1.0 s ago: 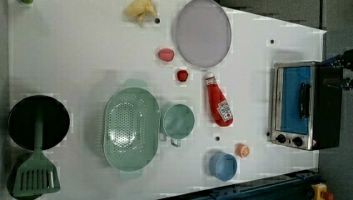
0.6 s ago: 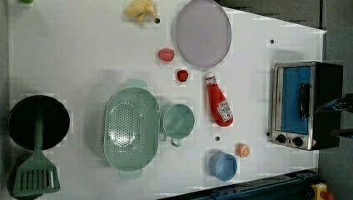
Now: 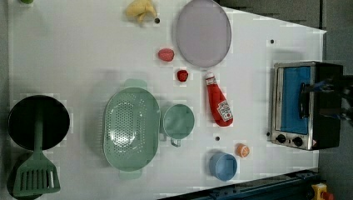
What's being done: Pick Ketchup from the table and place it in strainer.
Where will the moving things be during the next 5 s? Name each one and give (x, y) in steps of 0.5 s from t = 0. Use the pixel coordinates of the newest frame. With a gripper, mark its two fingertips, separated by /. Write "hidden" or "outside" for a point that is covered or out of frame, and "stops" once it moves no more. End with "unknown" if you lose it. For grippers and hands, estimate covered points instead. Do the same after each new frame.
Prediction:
red ketchup bottle: (220, 102) (220, 102) (220, 102) (220, 102) (219, 101) (218, 98) (226, 101) (258, 101) (262, 95) (210, 111) (163, 118)
black robot gripper: (305, 88)/(320, 112) (260, 95)/(283, 98) (243, 104)/(267, 105) (225, 109)/(247, 110) (212, 113)/(232, 113) (209, 111)/(226, 111) (218, 115)/(233, 115) (248, 118)/(265, 117) (248, 114)/(268, 116) (197, 130)/(216, 131) (150, 137)/(169, 139)

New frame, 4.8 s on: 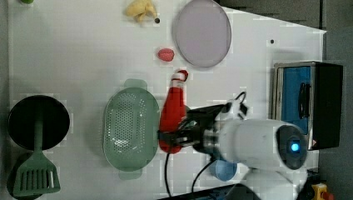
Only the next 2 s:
red ketchup bottle: (173, 115) (149, 122) (127, 128) stops
black robot gripper: (159, 135)/(178, 138) (137, 140)/(156, 141) (117, 144)/(137, 144) (152, 120)/(175, 123) (189, 96)/(213, 102)

